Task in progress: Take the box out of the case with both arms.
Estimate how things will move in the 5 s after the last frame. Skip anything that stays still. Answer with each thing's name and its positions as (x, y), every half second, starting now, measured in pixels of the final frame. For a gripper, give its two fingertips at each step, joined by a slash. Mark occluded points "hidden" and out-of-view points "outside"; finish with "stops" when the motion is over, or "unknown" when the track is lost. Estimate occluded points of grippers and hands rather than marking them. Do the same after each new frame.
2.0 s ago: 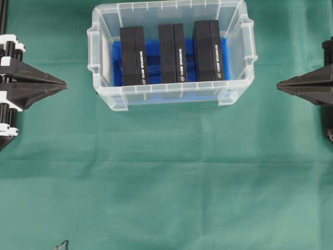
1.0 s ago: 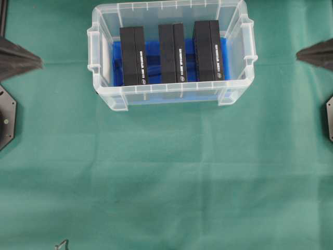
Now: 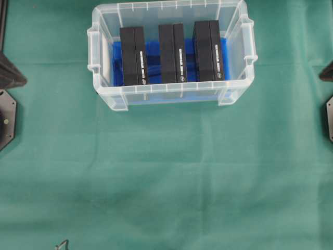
robot's left gripper: (21, 81)/(21, 86) outside outside outside outside outside/(1, 30) outside/(3, 30) outside/(11, 45) outside/(15, 42) outside/(23, 40) (15, 32)/(61, 32)
robot's right gripper: (327, 83)/(327, 80) outside outside (332, 85)/outside (318, 51)/(320, 50) (309, 20)/(311, 19) (306, 20)/(312, 20) (289, 22)/(332, 17) (290, 19)/outside (286, 22)/(330, 18) (248, 21)/(292, 18)

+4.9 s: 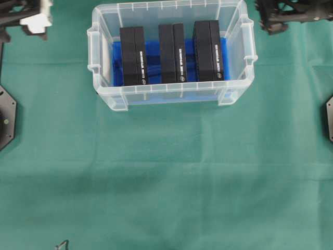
robot's left gripper: (5, 35)/(50, 33) (57, 19)/(102, 19) (97, 20)/(141, 23) (110, 25)/(153, 29) (110, 25)/(153, 28) (106, 26)/(150, 29) (105, 26)/(148, 30) (104, 26)/(148, 30) (101, 27)/(145, 31) (102, 28)/(145, 32) (107, 36)/(147, 39)
robot's right gripper: (259, 23)/(304, 19) (217, 29)/(259, 24) (200, 31)/(241, 25) (195, 32)/(236, 26) (195, 32)/(235, 25) (194, 30)/(235, 24) (194, 30)/(235, 24) (194, 31)/(235, 24) (194, 30)/(235, 24) (193, 32)/(234, 25) (196, 42)/(235, 35)

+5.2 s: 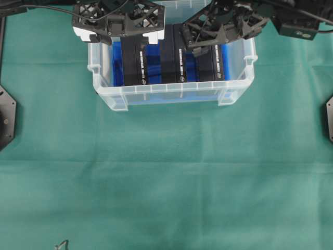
black box: (135, 61) (135, 61) (135, 61) (135, 61) (133, 61) (132, 61) (131, 60) (128, 52) (125, 42) (121, 28) (120, 26)
black box: (209, 56) (209, 56) (207, 56) (205, 56) (207, 56) (209, 55) (210, 53) (213, 43) (214, 32) (219, 18) (223, 19)
robot's left gripper: (107, 40)/(145, 42) (111, 49)/(147, 49) (114, 56)/(148, 55) (113, 58)/(147, 57) (113, 61)/(139, 60) (113, 61)/(139, 61) (112, 59)/(139, 60) (114, 43)/(143, 44) (107, 21)/(139, 23) (99, 2)/(134, 4) outside
robot's right gripper: (194, 46)/(231, 38) (191, 51)/(226, 43) (192, 55)/(226, 48) (193, 55)/(227, 48) (204, 55)/(228, 51) (203, 55)/(228, 51) (202, 51)/(227, 49) (199, 29)/(227, 28) (200, 6)/(230, 5) outside outside

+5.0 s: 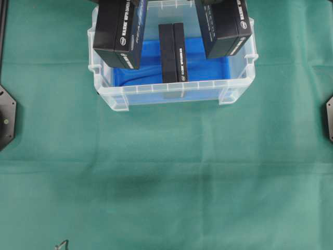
black box: (120, 26) (122, 26) (123, 26) (123, 26) (123, 26) (125, 38) (132, 86) (122, 131) (120, 152) (124, 141) (123, 137)
black box: (223, 19) (223, 19) (223, 19) (223, 20) (223, 20) (222, 29) (225, 67) (236, 128) (237, 151) (235, 140) (233, 133)
robot's left gripper: outside outside outside outside outside (104, 12)/(142, 14) (107, 70)/(147, 72) (98, 122)/(139, 127) (95, 145)/(136, 150) (99, 133)/(140, 137) (100, 129)/(140, 133)
robot's right gripper: outside outside outside outside outside (205, 8)/(242, 4) (209, 59)/(246, 51) (223, 122)/(262, 118) (225, 146)/(264, 142) (221, 133)/(260, 128) (219, 126)/(258, 121)

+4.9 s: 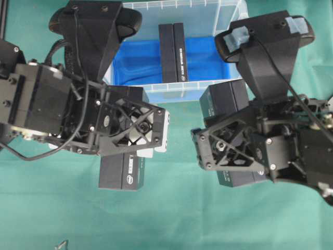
black box: (123, 137) (123, 137) (123, 143) (125, 157) (128, 171) (137, 178) (137, 177) (139, 175) stops
black box: (233, 133) (233, 133) (230, 135) (221, 146) (214, 163) (212, 165) (210, 163) stops
robot's left gripper: (100, 130)/(140, 134) (100, 129)/(140, 133) (100, 130)/(140, 133) (107, 157)/(142, 159) (110, 170)/(139, 171) (121, 177)/(148, 177) (122, 174)/(150, 175) (118, 173)/(155, 175) (113, 170)/(152, 173) (99, 152)/(144, 157) (91, 139)/(140, 146)
robot's right gripper: (219, 126)/(258, 121) (219, 126)/(258, 121) (220, 127)/(258, 120) (210, 142)/(243, 136) (207, 157)/(235, 154) (204, 161)/(230, 159) (200, 159)/(230, 155) (197, 157)/(234, 153) (194, 155)/(232, 152) (199, 144)/(242, 141) (208, 135)/(255, 129)

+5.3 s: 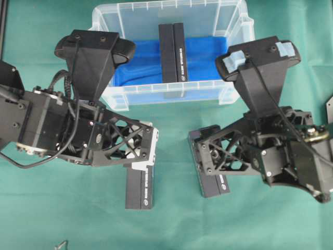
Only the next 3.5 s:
robot's left gripper: (91, 139)/(140, 146) (91, 139)/(140, 146) (91, 141)/(140, 147) (71, 145)/(120, 152) (11, 147)/(60, 151) (3, 148)/(53, 151) (3, 148)/(53, 151) (11, 98)/(59, 100)
robot's right gripper: (208, 136)/(256, 129) (208, 136)/(256, 130) (209, 138)/(256, 130) (246, 140)/(295, 130) (297, 125)/outside (303, 124)/outside (302, 124)/outside (296, 77)/outside

